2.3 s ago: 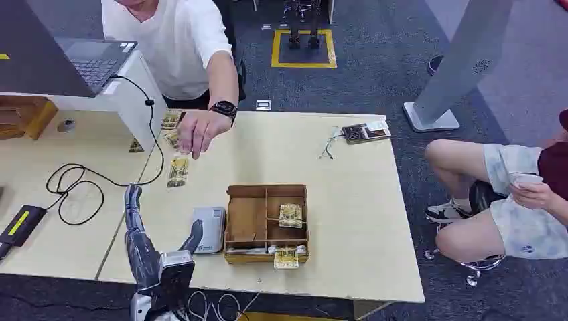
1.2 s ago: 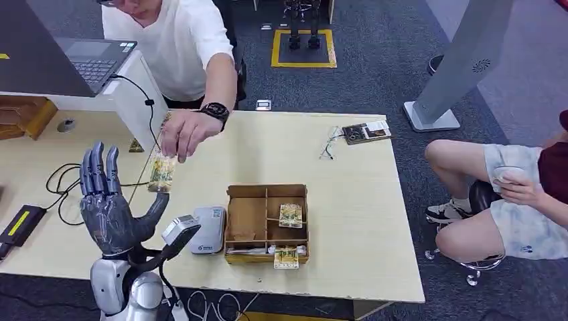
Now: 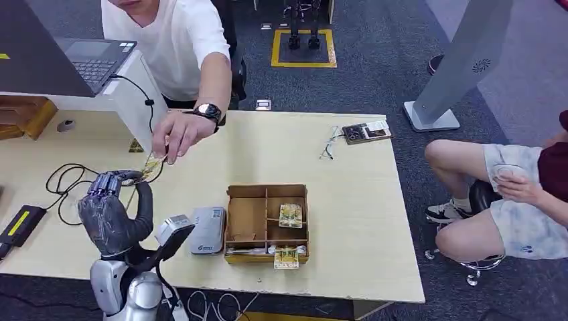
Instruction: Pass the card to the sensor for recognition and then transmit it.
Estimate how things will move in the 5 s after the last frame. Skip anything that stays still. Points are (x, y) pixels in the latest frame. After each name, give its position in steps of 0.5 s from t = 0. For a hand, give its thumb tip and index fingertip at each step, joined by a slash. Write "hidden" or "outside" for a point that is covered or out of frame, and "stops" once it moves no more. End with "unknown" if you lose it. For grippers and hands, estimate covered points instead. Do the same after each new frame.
yellow picture card: (151, 169) (152, 173) (168, 185) (191, 201) (193, 214) (197, 222) (190, 219) (183, 216) (176, 213) (174, 202) (174, 184)
white computer mouse: (510, 173) (510, 182) (507, 192) (501, 201) (488, 207) (477, 211) (473, 212) (470, 212) (467, 213) (478, 185) (479, 171)
robot hand: (142, 183)/(142, 174) (142, 181)/(141, 175) (159, 191)/(154, 187) (182, 207)/(174, 205) (185, 220)/(177, 215) (189, 227)/(182, 222) (182, 225)/(175, 220) (175, 222)/(167, 219) (169, 220)/(160, 217) (166, 212)/(160, 208) (166, 196)/(162, 191)
human hand on the left: (159, 149)/(159, 158) (208, 150)/(205, 158) (233, 151)/(231, 159) (240, 151)/(241, 160) (240, 151)/(241, 160) (240, 151)/(241, 160) (236, 153)/(238, 161) (232, 154)/(235, 163) (227, 156)/(232, 165) (184, 163)/(188, 176) (178, 161)/(181, 175)
human hand on the right: (503, 176)/(495, 178) (511, 179)/(496, 186) (510, 187)/(494, 196) (503, 197)/(489, 206) (489, 203)/(477, 213) (477, 205)/(468, 216) (474, 205)/(465, 217) (470, 206)/(462, 218) (467, 207)/(459, 219) (479, 179)/(467, 188) (482, 165)/(466, 173)

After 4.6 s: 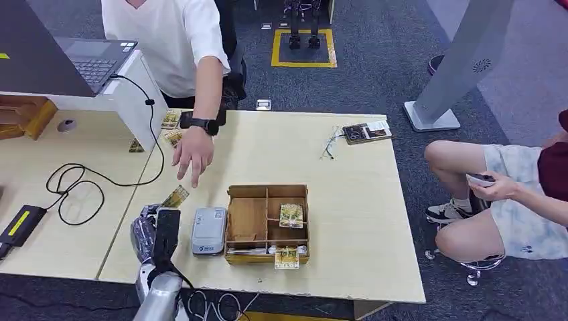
yellow picture card: (173, 200) (174, 180) (177, 167) (179, 151) (173, 125) (171, 119) stops
white computer mouse: (480, 179) (478, 169) (481, 163) (491, 166) (515, 173) (548, 181) (554, 180) (545, 176) (532, 173) (523, 171) (517, 174)
robot hand: (165, 210)/(160, 206) (166, 192)/(162, 187) (170, 181)/(167, 175) (185, 180)/(164, 167) (199, 184)/(147, 158) (195, 193)/(138, 164) (206, 219)/(148, 183) (227, 245)/(181, 203) (248, 265)/(218, 219) (257, 270)/(242, 224) (260, 268)/(249, 222)
human hand on the left: (175, 164)/(179, 178) (179, 160)/(182, 174) (185, 156)/(186, 170) (184, 143)/(185, 154) (169, 123)/(171, 130) (193, 124)/(196, 130) (237, 135)/(241, 141) (244, 138)/(248, 144) stops
human hand on the right: (481, 173)/(469, 182) (483, 163)/(465, 171) (486, 157)/(467, 165) (493, 159)/(476, 168) (518, 165)/(499, 174) (555, 176)/(532, 181) (561, 179)/(537, 182) (551, 176)/(529, 176) (536, 173)/(517, 171) (527, 173)/(509, 170) (521, 175)/(504, 174)

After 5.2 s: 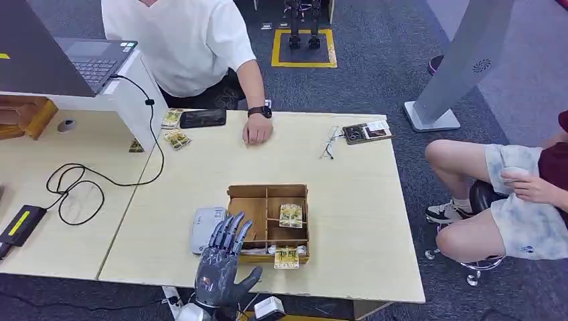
white computer mouse: (516, 176) (504, 174) (502, 175) (500, 175) (502, 175) (505, 173) (507, 171) (509, 169) (513, 171) (517, 174) (516, 174)
robot hand: (260, 268)/(250, 221) (251, 262)/(240, 216) (251, 258)/(243, 215) (250, 255)/(245, 214) (253, 253)/(254, 230) (253, 245)/(255, 234) (250, 237)/(251, 225) (252, 243)/(247, 210) (254, 250)/(245, 205) (252, 253)/(245, 209) (253, 258)/(252, 217)
human hand on the left: (244, 138)/(248, 145) (244, 138)/(248, 145) (244, 138)/(248, 145) (244, 138)/(248, 145) (244, 138)/(248, 145) (244, 138)/(248, 145) (244, 138)/(248, 145) (244, 138)/(248, 145) (238, 153)/(242, 160) (229, 179)/(233, 186) (233, 173)/(237, 180)
human hand on the right: (519, 176)/(501, 176) (509, 176)/(492, 174) (507, 176)/(490, 175) (505, 176)/(488, 175) (507, 176)/(489, 175) (509, 176)/(491, 174) (511, 173)/(494, 171) (514, 171)/(496, 168) (517, 173)/(500, 167) stops

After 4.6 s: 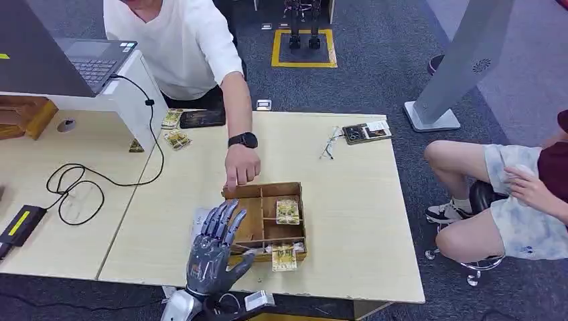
yellow picture card: (171, 119) (171, 119) (171, 119) (181, 120) (192, 123) (219, 140) (287, 211) (289, 244) stops
yellow picture card: (284, 258) (286, 272) (288, 285) stops
white computer mouse: (518, 175) (516, 174) (513, 173) (509, 172) (504, 171) (500, 170) (505, 168) (518, 165) (519, 164) (522, 165) (526, 169)
robot hand: (252, 254)/(245, 210) (253, 259)/(253, 218) (254, 264)/(262, 226) (254, 258)/(264, 222) (254, 249)/(264, 214) (254, 242)/(263, 208) (255, 245)/(264, 211) (259, 255)/(265, 218) (252, 244)/(248, 206) (247, 237)/(237, 199) (244, 238)/(235, 198)
human hand on the left: (227, 184)/(232, 191) (235, 171)/(239, 177) (243, 158)/(246, 164) (233, 144)/(234, 150) (219, 131)/(218, 136) (224, 134)/(223, 139) (288, 198)/(295, 205) (282, 234)/(287, 242) (257, 232)/(265, 240) (244, 217)/(252, 224) (249, 182)/(256, 188)
human hand on the right: (523, 176)/(505, 168) (520, 174)/(503, 167) (518, 173)/(502, 166) (514, 172)/(497, 167) (509, 172)/(492, 168) (505, 171)/(488, 168) (509, 171)/(493, 166) (524, 168)/(507, 163) (524, 167)/(508, 162) (526, 168)/(510, 163) (531, 172)/(514, 167)

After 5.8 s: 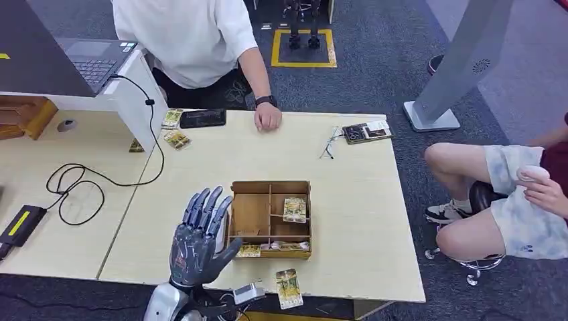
white computer mouse: (533, 174) (531, 173) (529, 173) (529, 175) (531, 178) (527, 176) (520, 173) (517, 175) (515, 176) (514, 176) (520, 171)
robot hand: (240, 239)/(231, 198) (229, 239)/(219, 197) (219, 238)/(207, 197) (219, 245)/(212, 205) (229, 264)/(234, 225) (230, 279)/(240, 241) (233, 281)/(244, 245) (236, 276)/(246, 242) (239, 271)/(247, 240) (239, 265)/(245, 243) (238, 260)/(242, 250)
human hand on the right: (538, 179)/(521, 174) (536, 178)/(519, 173) (534, 177)/(517, 172) (533, 178)/(516, 174) (534, 180)/(517, 176) (530, 177)/(513, 173) (523, 175)/(506, 171) (521, 176)/(503, 174) (518, 177)/(500, 176) (517, 177)/(499, 177) (524, 173)/(506, 172)

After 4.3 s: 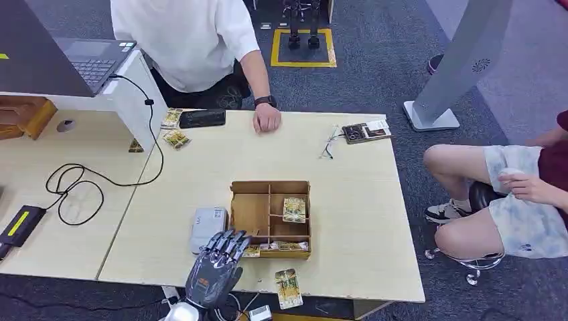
yellow picture card: (248, 250) (243, 254) (244, 256) (247, 243) (239, 217) (230, 191) (225, 170) (218, 158) (201, 144) (176, 137) (173, 138)
white computer mouse: (513, 176) (515, 176) (529, 163) (528, 154) (504, 143) (479, 135) (463, 132) (465, 132) (471, 134) (506, 154) (540, 177)
robot hand: (240, 268)/(248, 239) (237, 260)/(240, 249) (241, 260)/(244, 251) (239, 248)/(244, 239) (228, 221)/(231, 212) (221, 196)/(221, 186) (221, 177)/(218, 164) (227, 172)/(215, 145) (234, 170)/(212, 130) (233, 179)/(209, 138) (220, 190)/(199, 151)
human hand on the left: (255, 128)/(259, 133) (255, 128)/(259, 133) (255, 128)/(259, 133) (255, 128)/(260, 134) (242, 119)/(248, 130) (231, 126)/(234, 144) (228, 145)/(226, 164) (220, 145)/(219, 157) (205, 140)/(204, 147) (181, 137)/(183, 144) (173, 143)/(179, 150)
human hand on the right: (517, 177)/(499, 177) (518, 177)/(501, 177) (533, 167)/(515, 164) (533, 159)/(515, 155) (508, 146)/(490, 145) (483, 137)/(464, 138) (469, 133)/(448, 135) (473, 130)/(450, 134) (481, 129)/(455, 135) (514, 148)/(489, 156) (546, 170)/(521, 179)

